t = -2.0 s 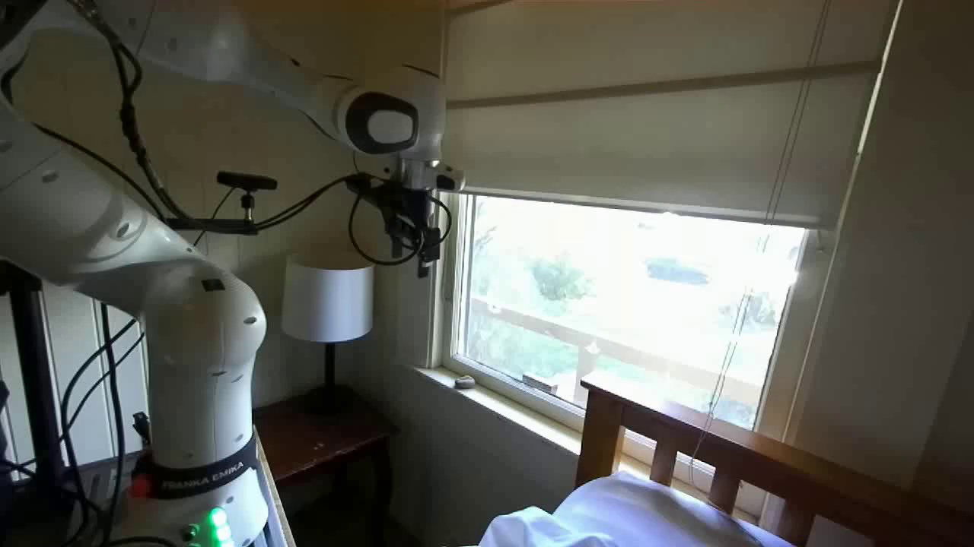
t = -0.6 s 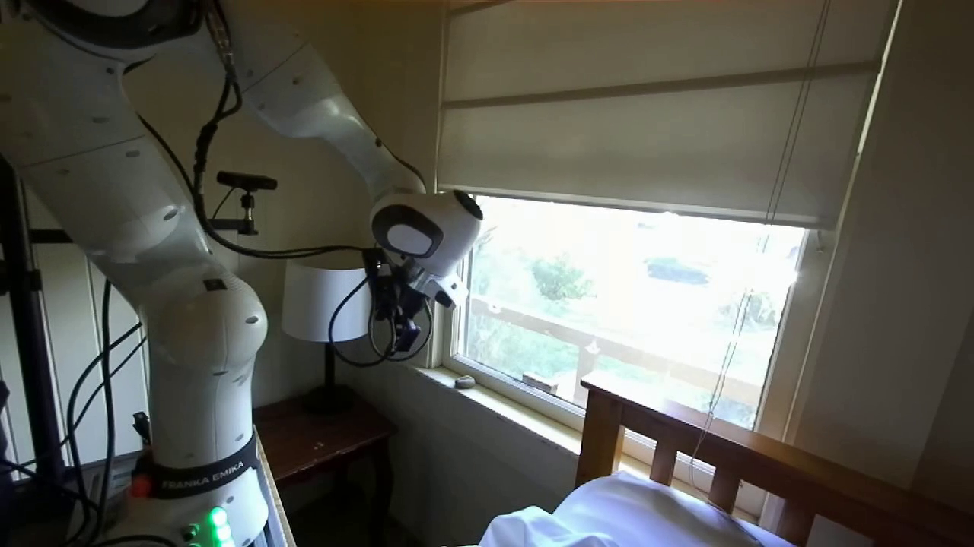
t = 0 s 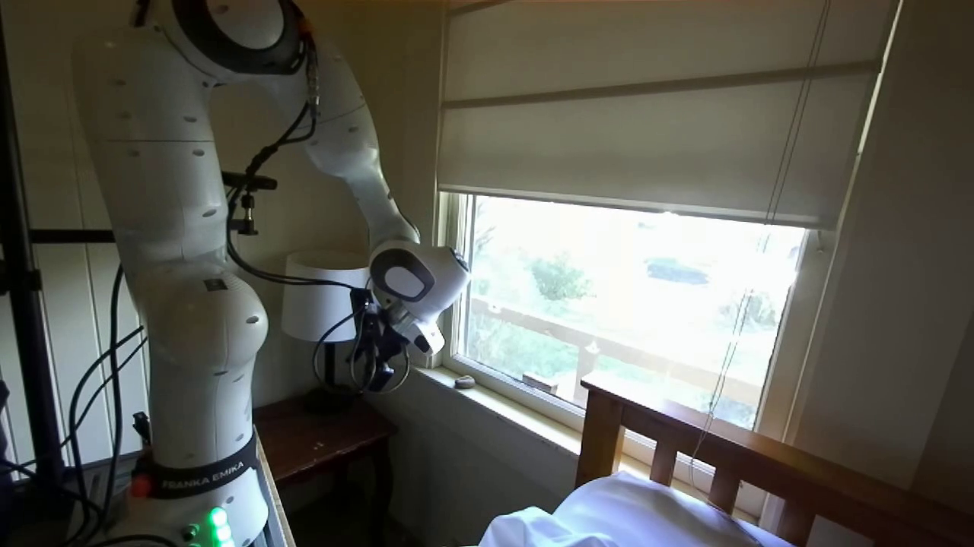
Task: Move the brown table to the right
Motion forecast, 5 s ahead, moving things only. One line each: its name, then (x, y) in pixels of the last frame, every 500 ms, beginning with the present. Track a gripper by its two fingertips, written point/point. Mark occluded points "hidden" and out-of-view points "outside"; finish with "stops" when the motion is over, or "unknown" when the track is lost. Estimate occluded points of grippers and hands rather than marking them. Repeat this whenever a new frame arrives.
gripper: (355, 396)/(350, 364) (357, 396)/(352, 364) (363, 402)/(362, 365) (339, 431)/(343, 392) (331, 453)/(337, 415) (346, 449)/(350, 411) (352, 454)/(358, 418) (331, 472)/(340, 436) (331, 474)/(340, 439) (328, 480)/(337, 446) (323, 473)/(331, 441)

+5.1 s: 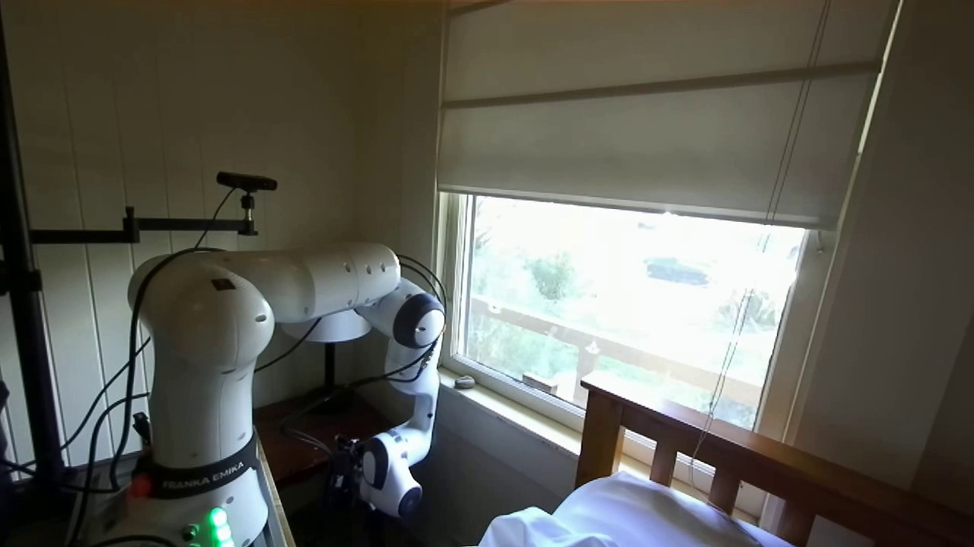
brown wooden table: (320, 456) (320, 456) (320, 456) (320, 456) (320, 456) (320, 456) (320, 457) (322, 459) (330, 466) (341, 474) (346, 479)
lamp with white shade: (329, 324) (329, 324) (329, 324) (329, 324) (329, 324) (329, 324) (329, 324) (332, 326) (343, 329) (356, 334) (363, 338)
gripper: (322, 471)/(330, 439) (313, 466)/(320, 434) (312, 465)/(318, 433) (321, 465)/(324, 434) (335, 456)/(334, 427) (334, 454)/(333, 437) (334, 454)/(333, 446) (340, 455)/(340, 447) (362, 459)/(362, 451) (375, 469)/(374, 461) (376, 479)/(376, 471)

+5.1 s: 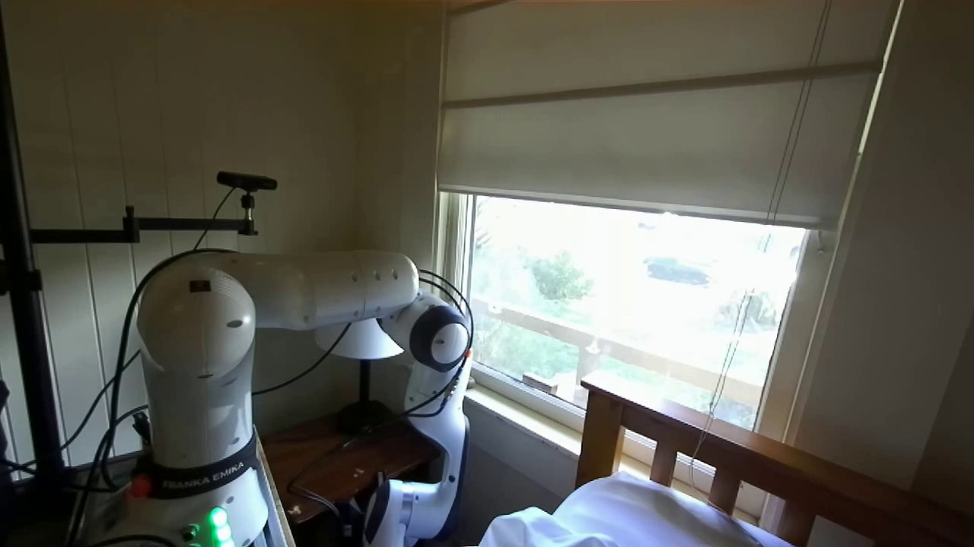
brown wooden table: (347, 480) (355, 488) (353, 487) (350, 483) (351, 484) (352, 484) (356, 487) (362, 493) (367, 497) stops
lamp with white shade: (364, 339) (373, 344) (373, 344) (368, 340) (369, 340) (369, 340) (373, 342) (382, 345) (387, 348) stops
gripper: (377, 481)/(376, 473) (387, 493)/(387, 481) (382, 490)/(382, 461) (368, 484)/(366, 456) (370, 481)/(369, 469) (382, 482)/(381, 471) (385, 483)/(384, 472) (401, 491)/(400, 480) (407, 495)/(406, 484) (431, 499)/(429, 482) (471, 485)/(458, 454)

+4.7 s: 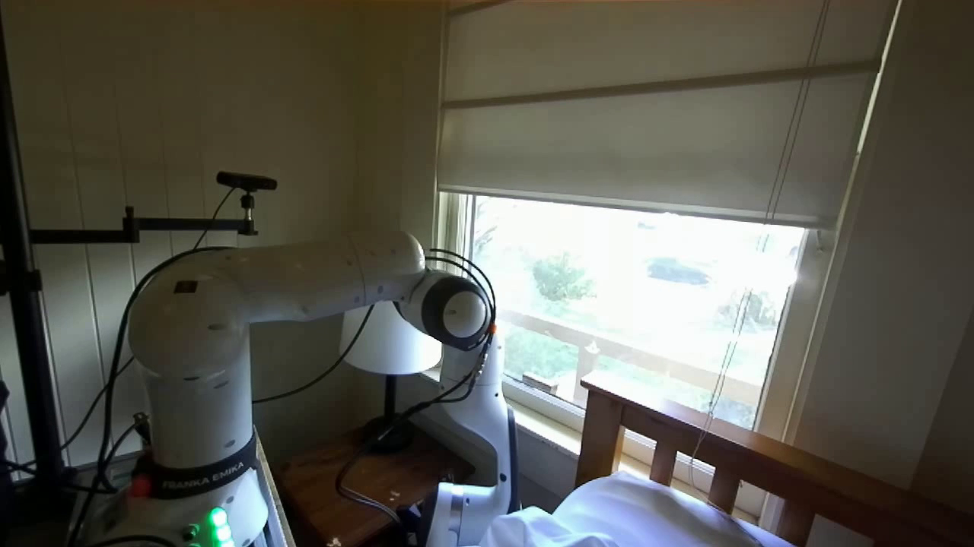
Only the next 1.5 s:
gripper: (450, 495)/(446, 472) (475, 477)/(457, 447) (465, 445)/(438, 423) (492, 434)/(461, 418)

